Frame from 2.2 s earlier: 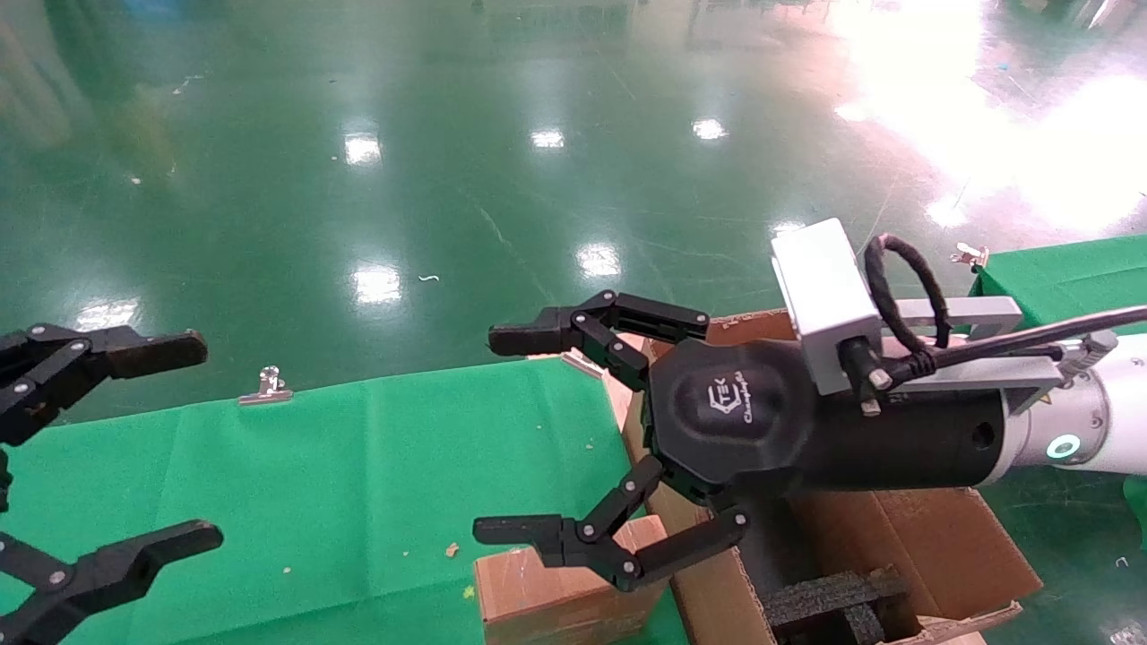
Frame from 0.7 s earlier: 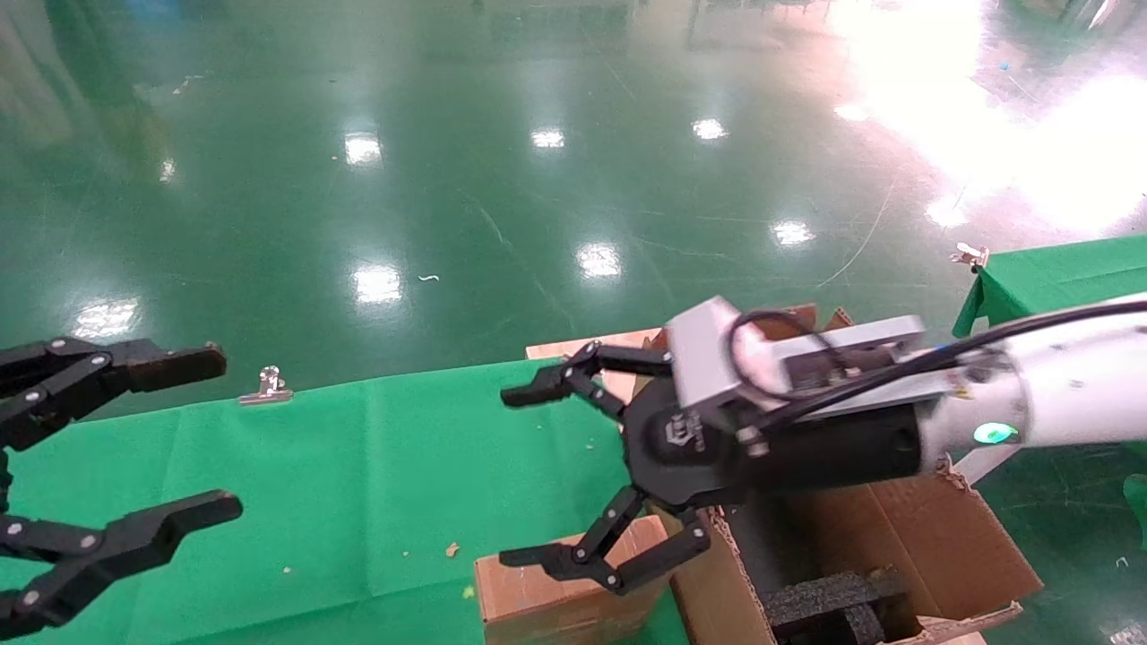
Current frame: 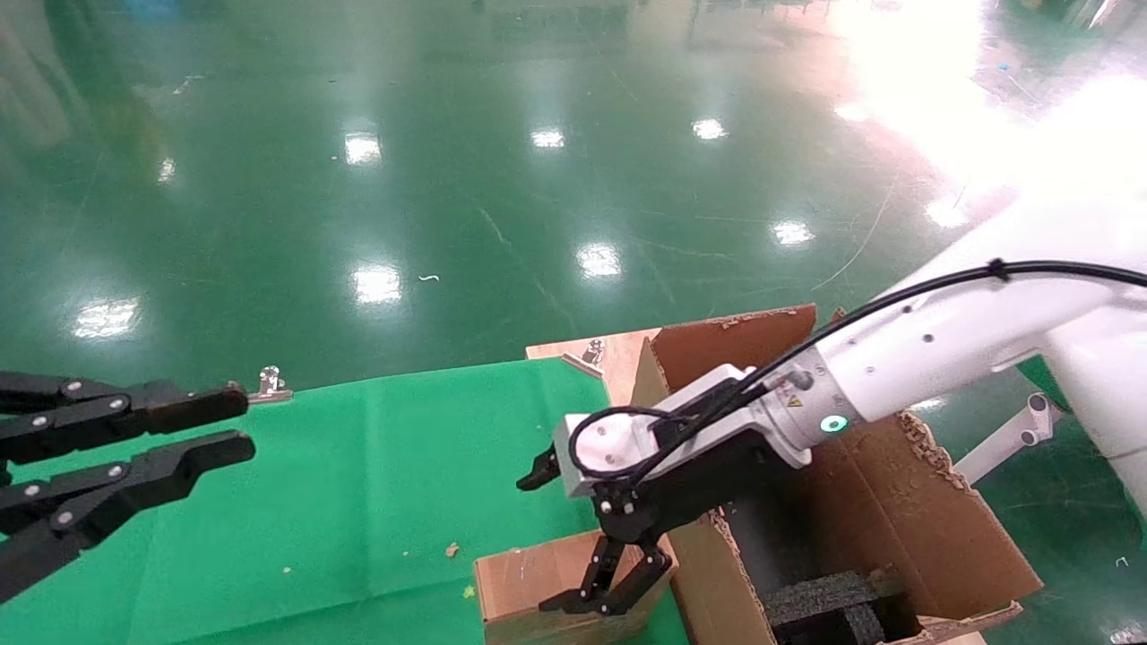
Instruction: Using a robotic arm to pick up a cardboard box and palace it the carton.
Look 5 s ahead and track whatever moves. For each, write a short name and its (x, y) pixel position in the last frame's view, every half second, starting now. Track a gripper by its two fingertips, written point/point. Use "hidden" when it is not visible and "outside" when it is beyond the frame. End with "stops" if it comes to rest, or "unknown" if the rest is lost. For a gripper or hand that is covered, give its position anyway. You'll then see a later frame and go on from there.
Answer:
small cardboard box: (570, 589) (570, 589) (570, 589) (570, 589) (573, 584) (554, 477) (625, 419) (732, 392) (839, 366) (876, 371) (887, 388)
robot's left gripper: (152, 465)/(144, 404) (155, 439)/(153, 426) (155, 439)/(153, 425) (154, 456)/(147, 410) (139, 500)/(124, 380) (119, 530)/(103, 365) stops
robot's right gripper: (544, 586)/(526, 490) (583, 604)/(551, 518) (583, 599)/(547, 516) (578, 596)/(546, 520) (570, 587)/(549, 537) (553, 498)/(544, 472) (549, 310)/(542, 285) (671, 244)/(667, 221) (833, 294)/(832, 274) (898, 326)/(903, 311) (916, 353)/(926, 346)

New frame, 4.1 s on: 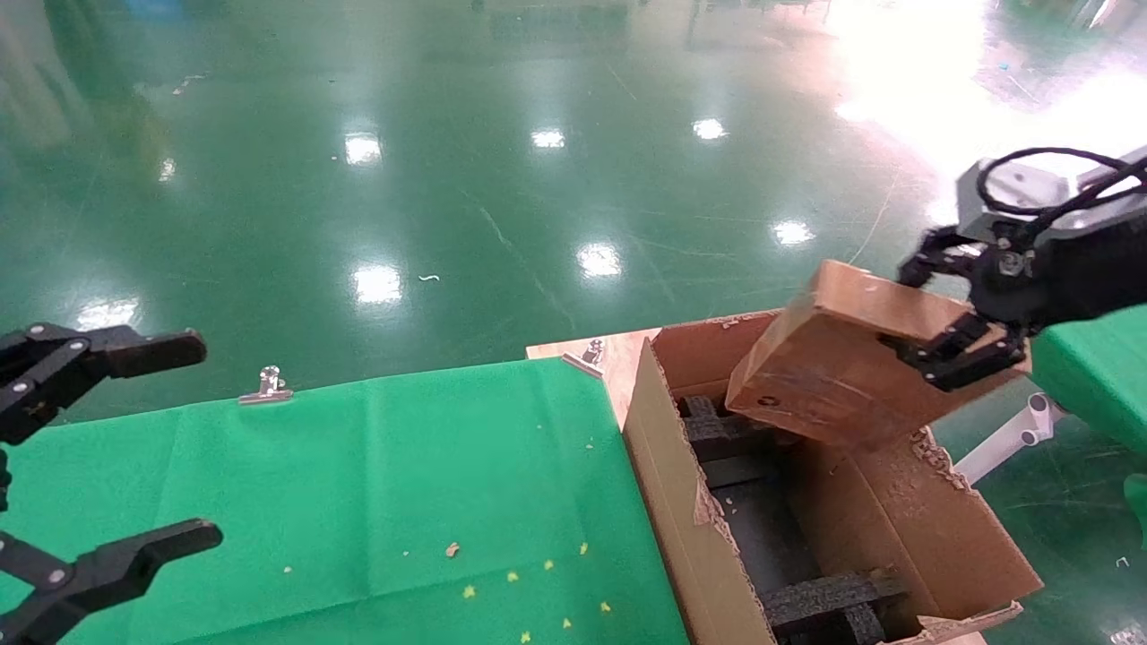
small cardboard box: (867, 358) (879, 376) (890, 393) (898, 407) (910, 429) (894, 446) (875, 458) (862, 470) (850, 481) (846, 488) (843, 493)
robot's right gripper: (860, 308)/(860, 289) (904, 332)/(912, 320) (918, 357)/(929, 351) (920, 361)/(931, 355) (928, 380)/(940, 375) (898, 397)/(911, 393) (875, 408)/(887, 404) (857, 421)/(869, 417) (841, 440)/(852, 435) (834, 459)/(845, 455) (832, 462)/(846, 457)

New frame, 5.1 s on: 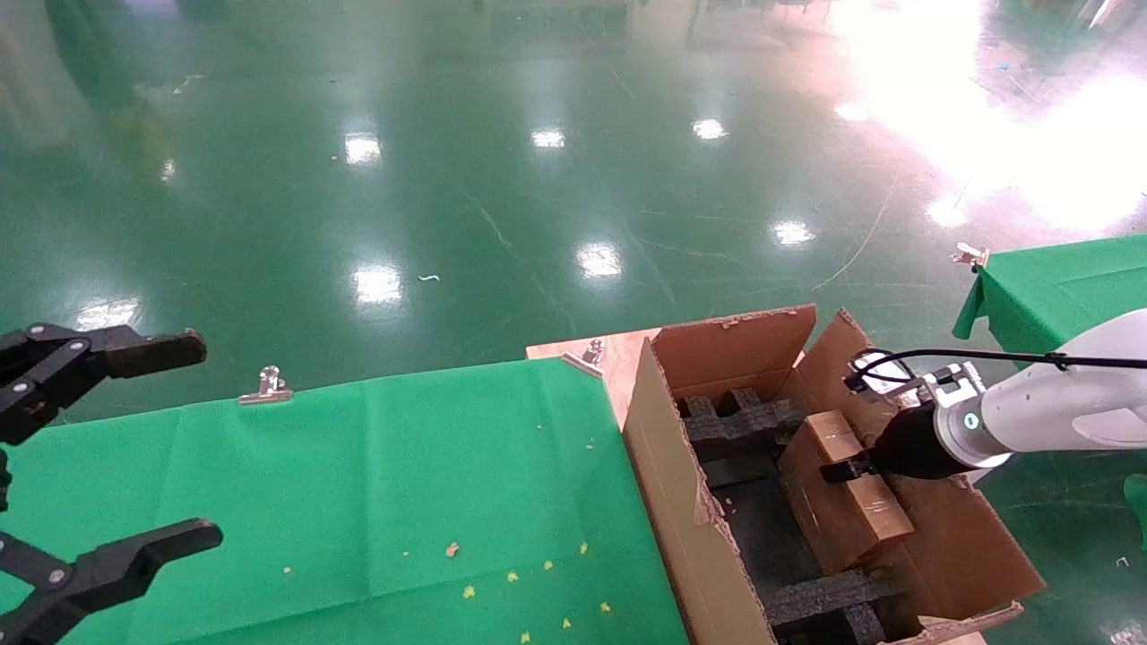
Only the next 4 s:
small cardboard box: (842, 495) (833, 508) (823, 521) stops
robot's right gripper: (832, 462)/(847, 456) (824, 448)/(857, 435) (754, 345)/(799, 318) (629, 368)/(668, 322) (595, 386)/(630, 332) (536, 412)/(565, 339) (497, 440)/(518, 343) (486, 471)/(498, 346) (504, 496)/(510, 346)

